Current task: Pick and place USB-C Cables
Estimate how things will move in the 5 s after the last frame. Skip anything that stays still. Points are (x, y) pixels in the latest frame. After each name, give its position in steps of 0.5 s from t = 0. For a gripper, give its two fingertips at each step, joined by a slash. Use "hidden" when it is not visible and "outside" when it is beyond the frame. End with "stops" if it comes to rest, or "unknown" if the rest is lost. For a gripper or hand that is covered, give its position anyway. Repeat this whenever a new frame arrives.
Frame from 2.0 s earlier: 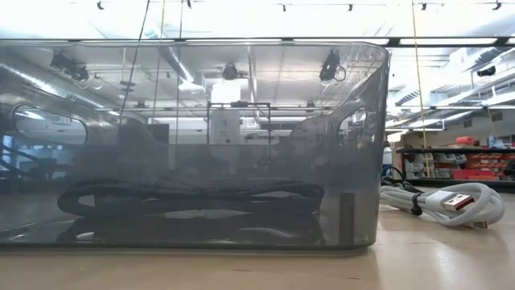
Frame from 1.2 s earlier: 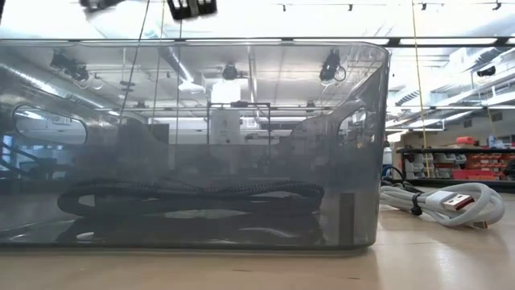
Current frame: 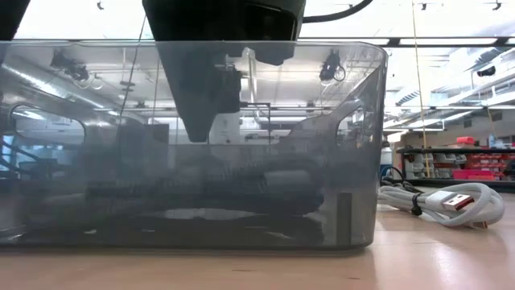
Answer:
translucent gray plastic bin: (185, 145) (185, 145) (183, 146) (183, 146) (183, 146) (183, 146) (183, 146) (181, 146) (237, 157) (260, 161) (270, 162)
black-and-white braided cable: (197, 185) (171, 211) (171, 210) (171, 210) (171, 210) (171, 210) (171, 210) (171, 209) (235, 198) (260, 193) (270, 191)
dark braided cable: (190, 199) (190, 199) (189, 198) (189, 198) (189, 198) (189, 198) (189, 198) (188, 198) (234, 190) (254, 187) (262, 186)
robot's left gripper: (196, 140)/(187, 118) (221, 154)/(216, 140) (222, 136)/(220, 121) (229, 129)/(229, 120) (224, 130)/(224, 119) (233, 143)/(236, 135) (228, 152)/(227, 145) (218, 198)/(215, 198) (247, 192)/(247, 192) (267, 185)/(267, 185) (269, 185)/(270, 186)

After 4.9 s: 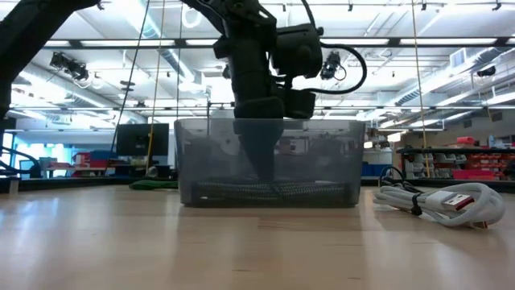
smooth black cable: (398, 183) (398, 183) (398, 183) (398, 183) (398, 183) (398, 183) (398, 183) (394, 171) (372, 114) (349, 56) (327, 21)
robot's left gripper: (269, 185)/(269, 186) (275, 143)/(281, 139) (253, 80)/(260, 70) (238, 52)/(241, 47) outside outside stops
robot's right gripper: outside outside outside/(390, 10) (406, 69)/(406, 79) (399, 96)/(400, 105) (402, 129)/(404, 137) (401, 162)/(402, 167) (392, 174)/(393, 179) (392, 160)/(392, 160) (357, 33)/(357, 34) (314, 16)/(314, 17)

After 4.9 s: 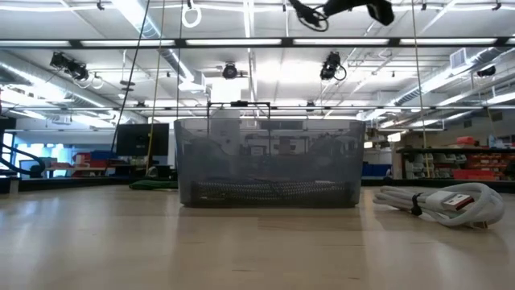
smooth black cable: (332, 10) (311, 67) (290, 124) (289, 164) (294, 176) stops
red cable: hidden hidden hidden hidden hidden hidden hidden hidden hidden (301, 140) (306, 72)
robot's right gripper: (324, 13)/(324, 14) (305, 58)/(306, 59) (320, 126)/(321, 126) (305, 107)/(314, 114) (297, 68)/(304, 74) (294, 114)/(304, 121) (299, 162)/(312, 166) (295, 179)/(308, 183) (308, 186)/(315, 187) (312, 174)/(312, 174) (306, 65)/(306, 65)

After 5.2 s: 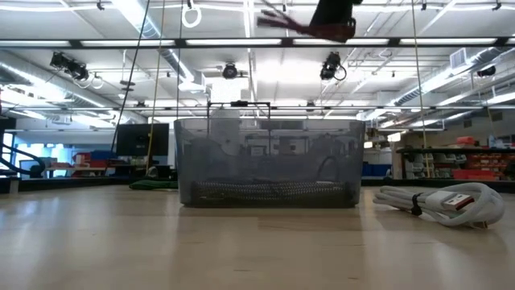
red cable: (310, 27) (290, 69) (276, 103) (273, 127) (271, 148) (270, 168) stops
robot's right gripper: (311, 31)/(311, 31) (310, 61)/(310, 61) (294, 120)/(294, 120) (287, 139)/(287, 139) (288, 137)/(286, 141) (316, 34)/(314, 42) outside/(398, 1) (436, 14)/(447, 25) (447, 84)/(478, 106) (452, 166)/(493, 178) (431, 178)/(471, 188)

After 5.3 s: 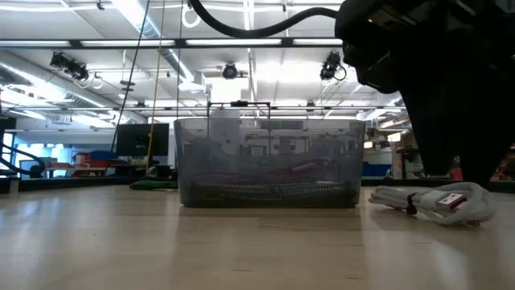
white cable with black tie: (435, 204) (435, 203) (442, 203) (415, 146) (323, 2) (281, 32) (292, 74) (287, 86) (271, 77) (282, 86) (282, 122)
robot's right gripper: (438, 177)/(478, 187) (433, 187)/(470, 194) (447, 221)/(480, 227) (489, 139)/(492, 144) (353, 4)/(353, 9) (305, 42)/(304, 45) (326, 91)/(324, 94) (298, 77)/(296, 81) (297, 86)/(295, 89) (312, 98)/(310, 101) (309, 91)/(303, 104)

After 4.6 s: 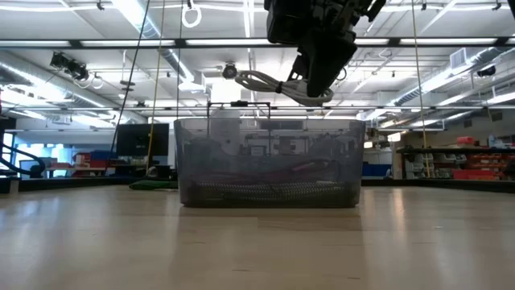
white cable with black tie: (285, 88) (282, 130) (278, 173) stops
robot's right gripper: (312, 97)/(310, 100) (308, 90)/(301, 104) (440, 76)/(433, 91) outside outside outside outside outside outside outside (351, 66)/(350, 68)

